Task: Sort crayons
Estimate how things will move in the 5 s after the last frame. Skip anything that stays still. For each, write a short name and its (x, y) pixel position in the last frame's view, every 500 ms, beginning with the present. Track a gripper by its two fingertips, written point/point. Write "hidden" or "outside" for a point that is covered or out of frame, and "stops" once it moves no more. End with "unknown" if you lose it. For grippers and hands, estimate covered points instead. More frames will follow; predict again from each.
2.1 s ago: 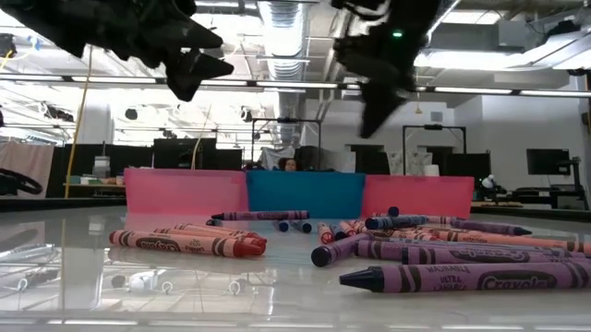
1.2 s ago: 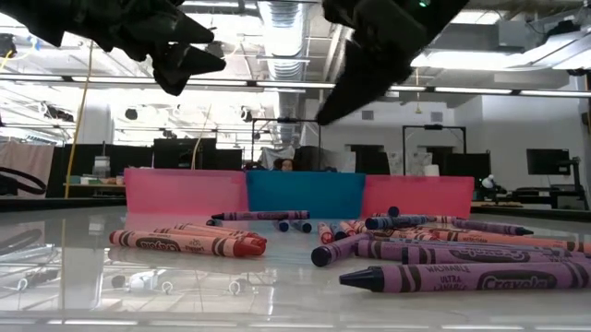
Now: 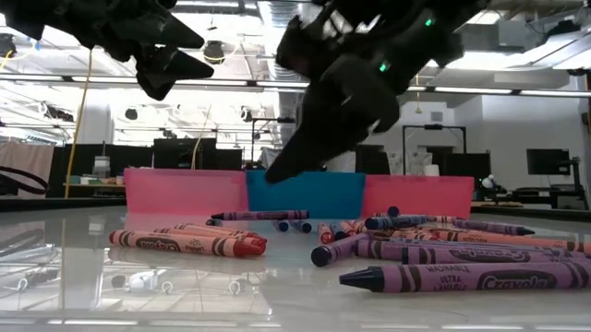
purple crayon: (260, 216) (260, 216) (260, 216) (260, 216) (262, 216) (266, 218) (262, 209) (257, 184) (281, 160) (295, 145) hidden
robot's left gripper: (212, 72)/(205, 47) (205, 73)/(197, 48) (207, 75)/(199, 51) (207, 75)/(199, 51) (207, 75)/(199, 52) (207, 74)/(200, 51) (206, 75)/(200, 51) (203, 83)/(196, 61) (200, 100)/(192, 80) (202, 79)/(191, 51) (198, 80)/(186, 51)
robot's right gripper: (266, 177)/(266, 177) (252, 194)/(253, 193) (255, 197)/(257, 195) (254, 198)/(257, 195) (254, 198)/(257, 195) (258, 226)/(262, 221) (261, 225)/(261, 224) (239, 169)/(239, 169) (278, 136)/(278, 136) (294, 163)/(295, 162) (300, 187)/(304, 185)

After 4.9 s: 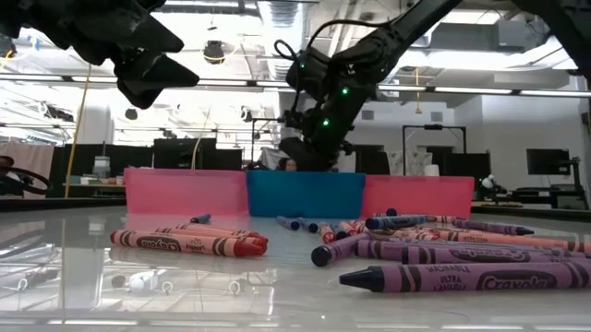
red crayon: (427, 219) (427, 219) (427, 219) (427, 219) (427, 220) (428, 221) (428, 221) (428, 221) (428, 221) (424, 221) (410, 220)
robot's left gripper: (198, 79)/(186, 50) (196, 83)/(183, 55) (184, 67)/(165, 33) (184, 10)/outside outside outside (172, 1)/outside (172, 4)/outside (172, 11)/outside (175, 13)/outside outside
robot's right gripper: (299, 185)/(303, 184) (315, 159)/(319, 158) (399, 132)/(402, 132) (420, 184)/(423, 182) (426, 223)/(429, 219) (424, 222)/(425, 218) (409, 207)/(410, 204) (406, 208)/(407, 206) (410, 230)/(411, 227) (411, 233)/(412, 233) (394, 219)/(394, 219)

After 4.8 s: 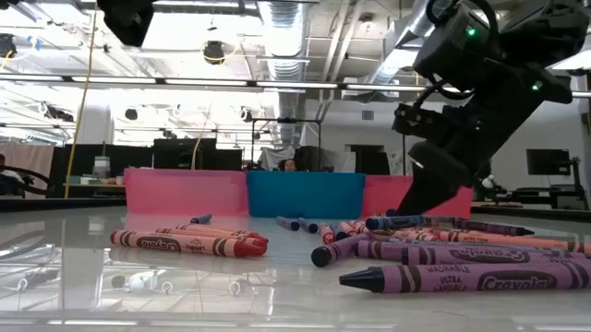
red crayon: (421, 221) (394, 219) (347, 180) (300, 141) (252, 102) (211, 139) hidden hidden hidden hidden hidden
robot's left gripper: outside (179, 24)/outside (182, 43)/(178, 22) (181, 44)/(179, 19) (180, 41)/(176, 14) (174, 34)/(168, 5) (173, 33)/(167, 3) (171, 32)/(164, 2) (163, 23)/outside (164, 24)/outside (165, 26)/outside
robot's right gripper: (399, 223)/(399, 223) (390, 216)/(390, 216) (358, 189)/(358, 189) (291, 99)/(292, 99) (250, 99)/(250, 99) (206, 134)/(206, 134) (203, 173)/(205, 173) (221, 130)/(224, 130) (354, 45)/(355, 46) (432, 126)/(433, 128) (452, 189)/(453, 188)

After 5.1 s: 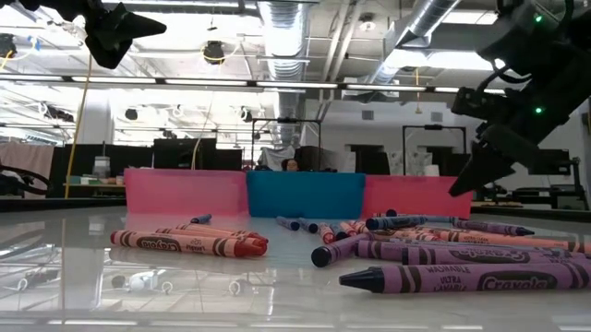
blue crayon: (428, 219) (428, 219) (428, 219) (428, 219) (428, 219) (428, 219) (421, 207) (396, 160) (380, 137) (392, 148) hidden
robot's right gripper: (451, 191)/(452, 190) (447, 194)/(447, 193) (446, 197)/(446, 196) (446, 201)/(447, 199) (448, 230)/(448, 227) (453, 237)/(453, 237) (444, 219)/(444, 219) (410, 160)/(410, 160) (392, 138)/(392, 138) (400, 147)/(400, 147) (401, 169)/(402, 169)

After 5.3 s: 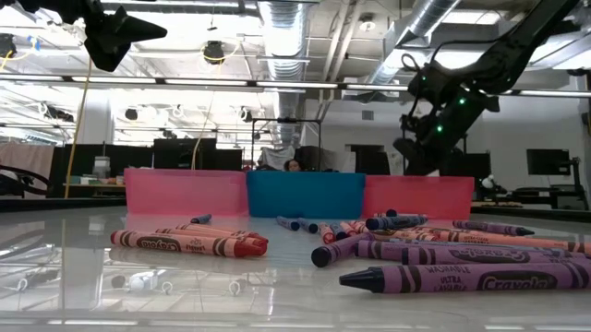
light pink bin: (187, 192) (187, 192) (187, 192) (187, 192) (187, 192) (187, 192) (186, 192) (182, 192) (166, 192) stops
blue bin: (306, 195) (306, 195) (306, 195) (306, 195) (306, 195) (306, 195) (305, 195) (298, 195) (280, 195) stops
dark pink bin: (417, 197) (417, 197) (417, 197) (417, 197) (417, 197) (417, 197) (417, 197) (410, 197) (394, 197) stops
robot's left gripper: (165, 30)/outside (165, 30)/outside (164, 34)/(157, 4) (164, 34)/(157, 5) (165, 35)/(159, 6) (165, 35)/(159, 6) (165, 35)/(159, 7) (165, 35)/(159, 7) (165, 37)/(158, 9) (164, 40)/(158, 12) (162, 48)/(157, 23)
robot's right gripper: (405, 181)/(406, 181) (400, 176)/(403, 175) (388, 102)/(389, 103) (428, 155)/(428, 155) (439, 193)/(439, 192) (437, 213)/(437, 208) (427, 221)/(429, 215) (427, 226)/(428, 222) (423, 223)/(423, 221) (431, 227)/(431, 227) (427, 222)/(427, 222)

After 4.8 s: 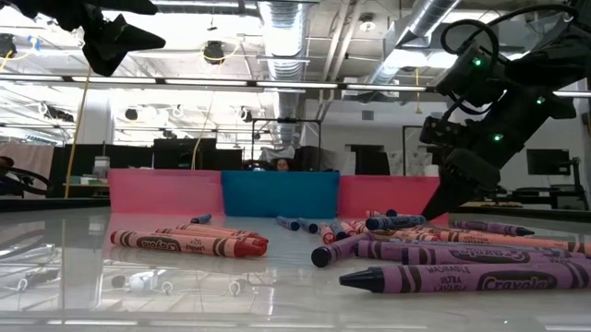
red crayon: (396, 216) (393, 206) (381, 175) (381, 177) (381, 178) (379, 177) (370, 169) stops
robot's left gripper: (164, 40)/(158, 12) (155, 78)/(157, 60) (139, 92)/(150, 85) (115, 135)/(118, 135) (109, 164)/(109, 164) (122, 162)/(122, 162) (127, 157)/(127, 157) (130, 158)/(130, 158) (148, 137)/(148, 137) (122, 159)/(122, 159) (134, 173)/(134, 173)
robot's right gripper: (432, 227)/(432, 227) (425, 203)/(425, 203) (413, 171)/(413, 171) (413, 169)/(413, 169) (414, 168)/(414, 168) (412, 163)/(412, 163) (400, 151)/(400, 151) stops

